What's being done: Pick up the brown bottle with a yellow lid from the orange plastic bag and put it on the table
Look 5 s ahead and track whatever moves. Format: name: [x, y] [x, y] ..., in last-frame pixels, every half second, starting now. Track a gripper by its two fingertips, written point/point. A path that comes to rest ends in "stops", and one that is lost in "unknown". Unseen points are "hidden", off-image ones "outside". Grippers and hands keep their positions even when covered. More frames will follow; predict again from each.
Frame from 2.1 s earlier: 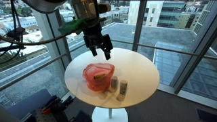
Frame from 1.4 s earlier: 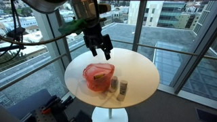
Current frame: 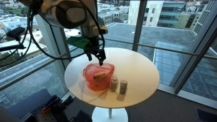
gripper: [101, 66]/[91, 61] [101, 67]/[91, 62] [100, 69]/[90, 64] [99, 75]/[90, 70] [100, 78]/[92, 73] [102, 76]/[93, 71] [102, 76]/[94, 71] [101, 79]/[95, 73] [101, 79]/[96, 73] [101, 81]/[97, 75] [101, 79]/[98, 76]

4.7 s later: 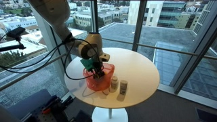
brown bottle with yellow lid: [100, 75] [101, 73] [100, 68] [92, 64] [84, 60] [81, 62] [78, 63] [75, 65] [77, 71] [79, 75] [79, 76]
gripper: [101, 81]/[97, 76] [101, 77]/[98, 74] [100, 73]/[97, 69] [97, 68]/[93, 65] [88, 64]/[83, 62] [83, 63]/[77, 62] [80, 64]/[75, 62] [78, 68]/[72, 67] [79, 75]/[74, 73] [81, 78]/[76, 76] [82, 78]/[75, 75]

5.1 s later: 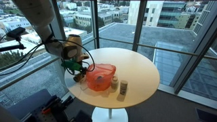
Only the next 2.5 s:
gripper: [83, 77]/[74, 75] [82, 74]/[74, 70] [81, 67]/[72, 63] [84, 63]/[77, 58] [88, 61]/[81, 55] [94, 58]/[86, 53]

